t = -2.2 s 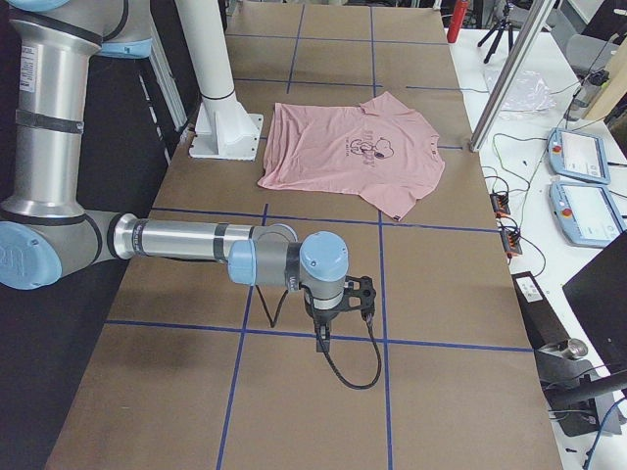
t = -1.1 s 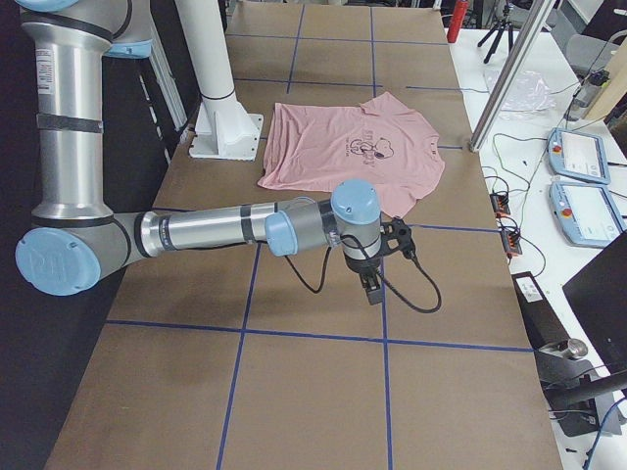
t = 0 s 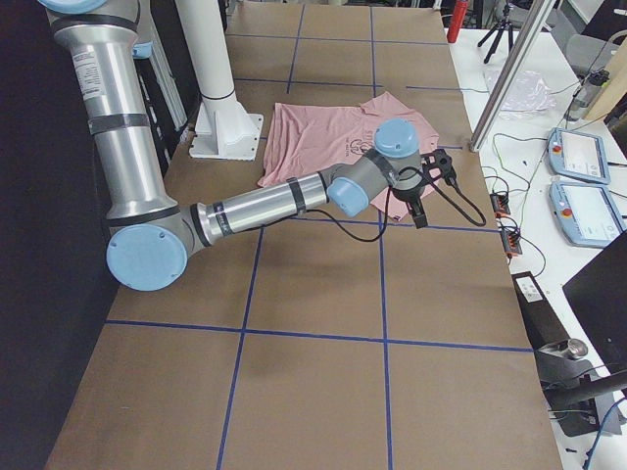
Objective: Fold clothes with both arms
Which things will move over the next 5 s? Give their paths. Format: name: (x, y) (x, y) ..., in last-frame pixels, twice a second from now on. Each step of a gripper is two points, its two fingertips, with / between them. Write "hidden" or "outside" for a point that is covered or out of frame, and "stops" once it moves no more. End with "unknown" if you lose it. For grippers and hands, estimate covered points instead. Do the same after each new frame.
robot's left gripper: outside outside outside outside stops
robot's right gripper: (408, 196)/(419, 223) (405, 173)/(409, 194) (405, 194)/(408, 207) (404, 207)/(406, 219) (401, 211)/(403, 222) (400, 211)/(402, 222) (399, 213)/(401, 222) (400, 214)/(401, 215) (399, 183)/(399, 183) (395, 162)/(395, 163) (397, 145)/(397, 156)

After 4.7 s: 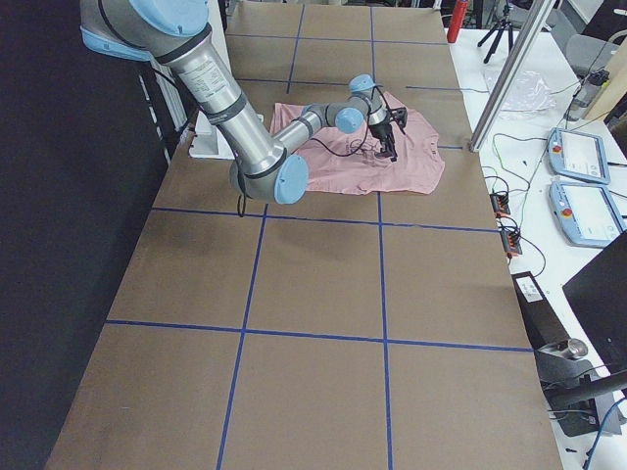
robot's left gripper: outside outside/(384, 9) (392, 39)/(389, 46) (389, 78)/(390, 84) (388, 89)/(389, 94) (386, 92)/(386, 97) (386, 95)/(386, 95) (387, 93)/(387, 93) (385, 99)/(385, 99) (384, 117)/(384, 118) (385, 118)/(386, 122)
robot's right gripper: (395, 158)/(394, 161) (401, 143)/(402, 156) (407, 155)/(415, 174) (404, 169)/(414, 190) (404, 170)/(414, 191) (404, 171)/(414, 191) (404, 171)/(414, 192) (404, 171)/(414, 192) (404, 171)/(414, 192) (404, 170)/(414, 191) (400, 167)/(409, 187)

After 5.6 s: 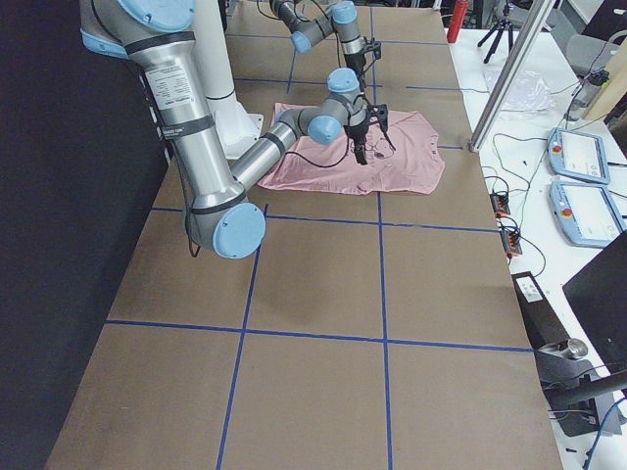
robot's left gripper: (364, 92)/(363, 102) (326, 87)/(324, 94) (296, 95)/(295, 104) (286, 101)/(286, 107) (279, 104)/(279, 109) stops
robot's right gripper: (365, 144)/(365, 165) (307, 151)/(302, 169) (285, 156)/(280, 173) (284, 156)/(279, 172) (284, 156)/(279, 172) (284, 156)/(279, 172) (279, 158)/(273, 173) (271, 171)/(267, 180) (269, 179)/(265, 188) (268, 180)/(264, 188) (266, 183)/(266, 183)

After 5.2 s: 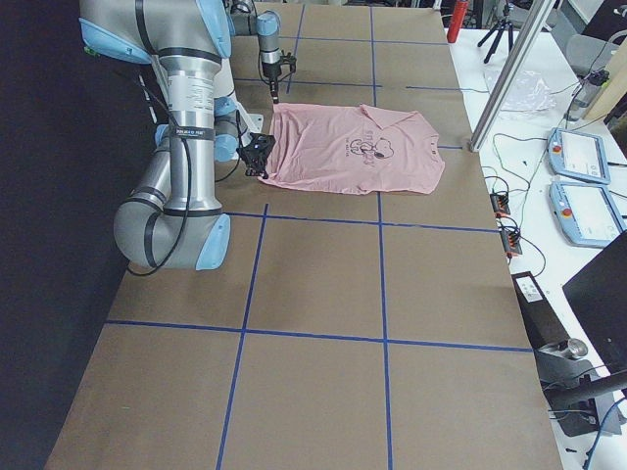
pink T-shirt: (354, 149) (348, 146) (343, 144) (344, 144) (353, 145) (360, 146) (364, 147) stops
robot's left gripper: (276, 105)/(276, 105) (270, 71)/(270, 71) (284, 52)/(284, 52) (327, 56)/(327, 56) (357, 66)/(357, 66) (378, 85)/(378, 85) (385, 97)/(385, 97) (385, 98)/(385, 98) (385, 98)/(385, 100) (385, 91)/(384, 101) (360, 86)/(358, 95)
robot's right gripper: (266, 178)/(266, 178) (260, 147)/(260, 147) (264, 126)/(264, 126) (315, 126)/(315, 126) (363, 136)/(363, 136) (395, 156)/(395, 156) (405, 173)/(405, 173) (407, 179)/(407, 179) (408, 182)/(408, 183) (407, 171)/(406, 184) (394, 160)/(395, 179)

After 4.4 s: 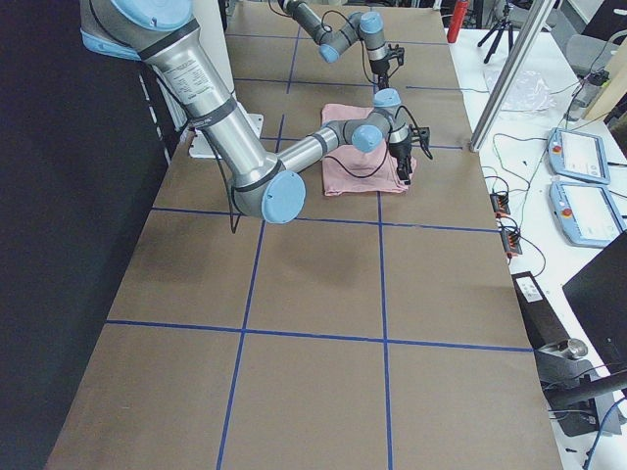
pink T-shirt: (366, 149) (366, 149) (366, 149) (366, 149) (366, 149) (366, 149) (373, 140) (381, 128) (389, 117) (393, 115) (394, 115)
robot's left gripper: (386, 94)/(385, 102) (369, 85)/(366, 95) (337, 96)/(337, 103) (332, 104)/(332, 109) (328, 108)/(329, 113) (326, 111)/(327, 113) (330, 108)/(330, 108) (364, 90)/(364, 90) (405, 82)/(405, 82) (417, 80)/(416, 81) (416, 71)/(412, 81)
robot's right gripper: (409, 175)/(408, 184) (397, 162)/(397, 180) (392, 158)/(393, 177) (391, 159)/(392, 177) (392, 160)/(392, 179) (391, 160)/(392, 179) (391, 160)/(393, 179) (391, 161)/(392, 179) (391, 160)/(392, 179) (390, 157)/(391, 176) (391, 140)/(390, 157)

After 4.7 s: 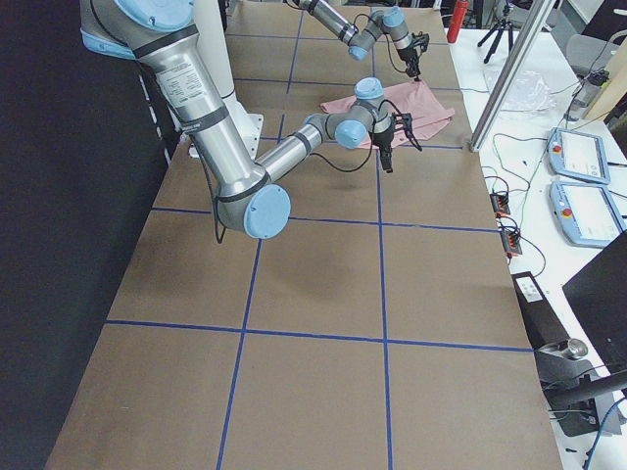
pink T-shirt: (394, 115) (394, 115) (394, 115) (394, 115) (394, 115) (392, 116) (390, 118) (385, 122) (363, 141) (358, 144) (354, 147)
robot's left gripper: (417, 78)/(416, 82) (415, 69)/(411, 80) (414, 69)/(410, 80) (414, 70)/(410, 81) (414, 70)/(409, 81) (414, 70)/(409, 81) (414, 70)/(409, 81) (414, 70)/(409, 81) (414, 71)/(410, 81) (414, 71)/(409, 82) (392, 78)/(390, 85)
robot's right gripper: (389, 153)/(390, 171) (391, 134)/(389, 150) (390, 132)/(387, 144) (384, 139)/(383, 147) (382, 143)/(382, 148) (381, 145)/(380, 149) (379, 147)/(379, 147) (366, 151)/(366, 151) (323, 163)/(323, 163) (314, 168)/(314, 169) (310, 151)/(309, 166)

